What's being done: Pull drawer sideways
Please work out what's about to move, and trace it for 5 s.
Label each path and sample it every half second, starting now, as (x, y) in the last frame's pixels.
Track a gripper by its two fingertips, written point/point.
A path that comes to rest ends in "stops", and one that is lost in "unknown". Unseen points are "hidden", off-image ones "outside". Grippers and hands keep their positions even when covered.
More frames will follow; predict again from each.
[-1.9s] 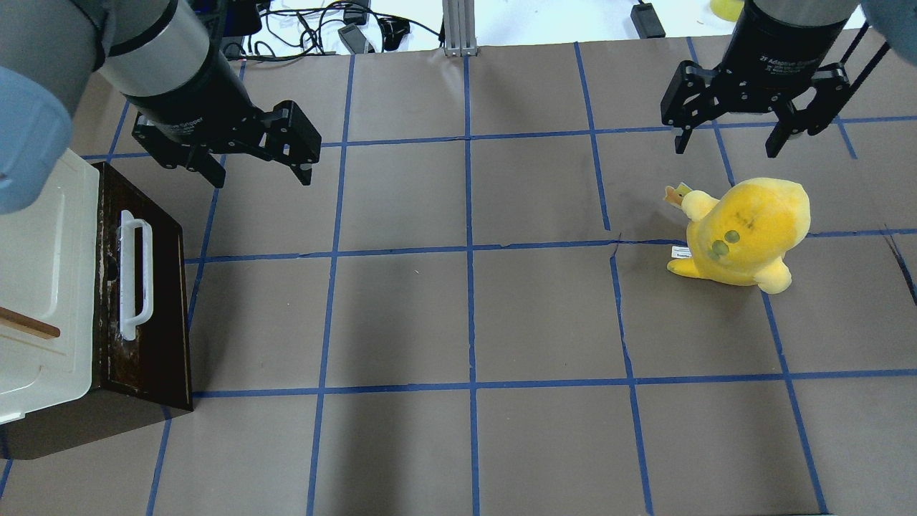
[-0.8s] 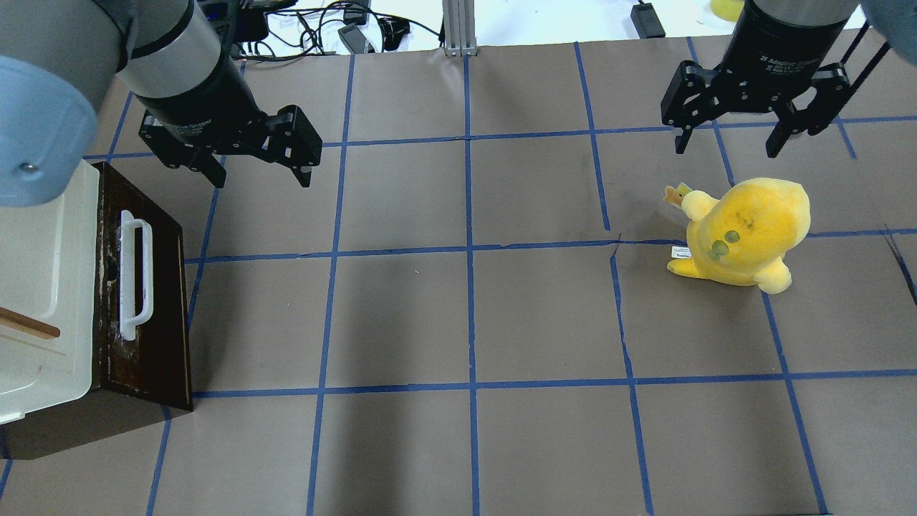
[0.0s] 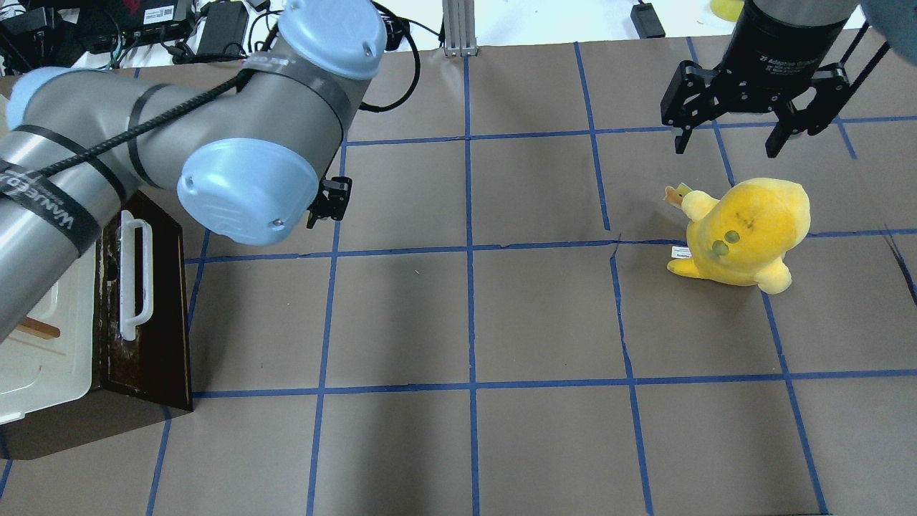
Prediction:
robot's left gripper: (235, 203)/(305, 220) (212, 242)/(271, 261) (180, 249)/(232, 269) (135, 249)/(185, 272) (122, 238)/(167, 268) (122, 236)/(161, 266) (110, 238)/(148, 267) (112, 241)/(146, 267) (115, 243)/(143, 265) (119, 247)/(138, 261) (122, 248)/(139, 261)

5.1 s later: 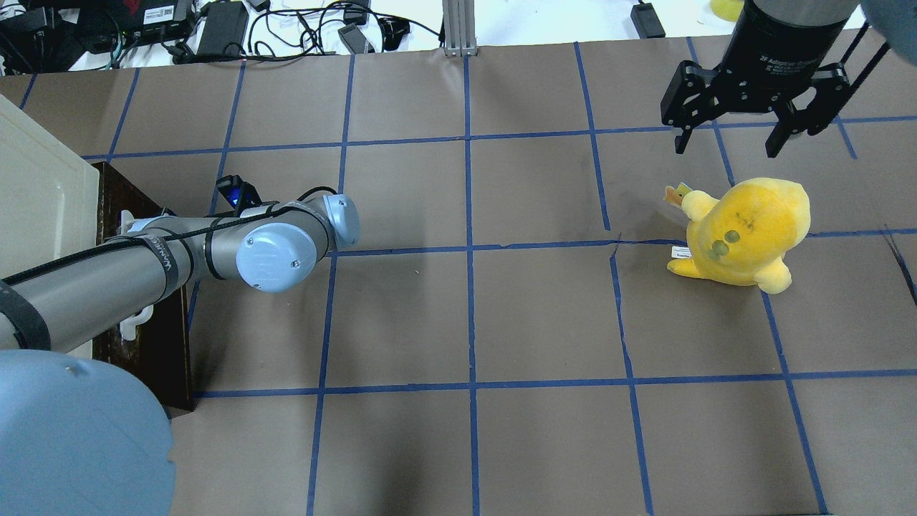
wooden drawer with white handle: (80, 298) (80, 298) (80, 298) (82, 295) (91, 292) (101, 289) (114, 286) (123, 284) (133, 282) (143, 280) (150, 278)
robot's left gripper: (123, 248)/(139, 261) (125, 250)/(136, 259) (126, 249)/(135, 257) (129, 246)/(138, 253) (141, 242)/(150, 249) (152, 236)/(161, 244) (172, 226)/(180, 234) (183, 224)/(191, 232) (194, 224)/(202, 231) (206, 218)/(214, 226) (212, 216)/(220, 224)

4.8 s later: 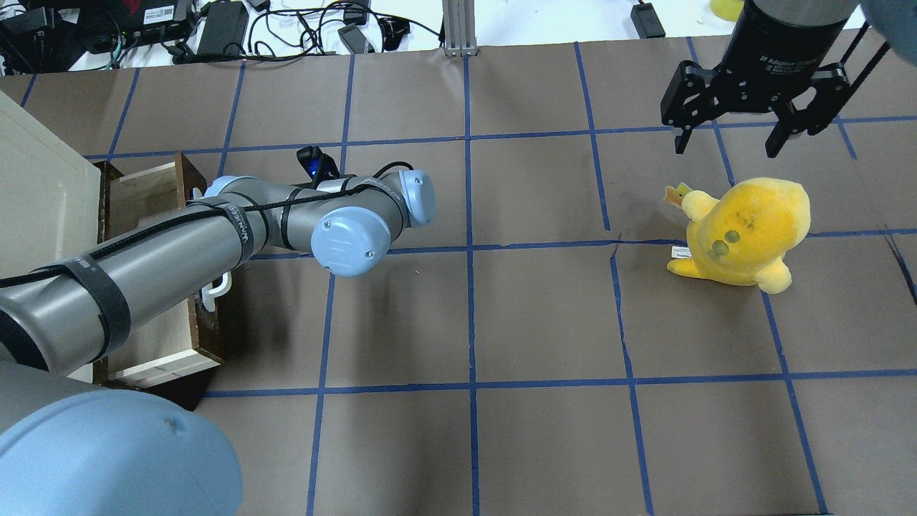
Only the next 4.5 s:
wooden drawer with white handle: (149, 278) (153, 277) (159, 276) (165, 275) stops
robot's left gripper: (210, 216)/(219, 224) (215, 214)/(223, 222) (219, 214)/(228, 221) (227, 212)/(236, 220) (219, 193)/(243, 218) (250, 184)/(281, 208) (288, 161)/(331, 179) (237, 174)/(290, 175) (199, 182)/(258, 177) (190, 177)/(270, 171)

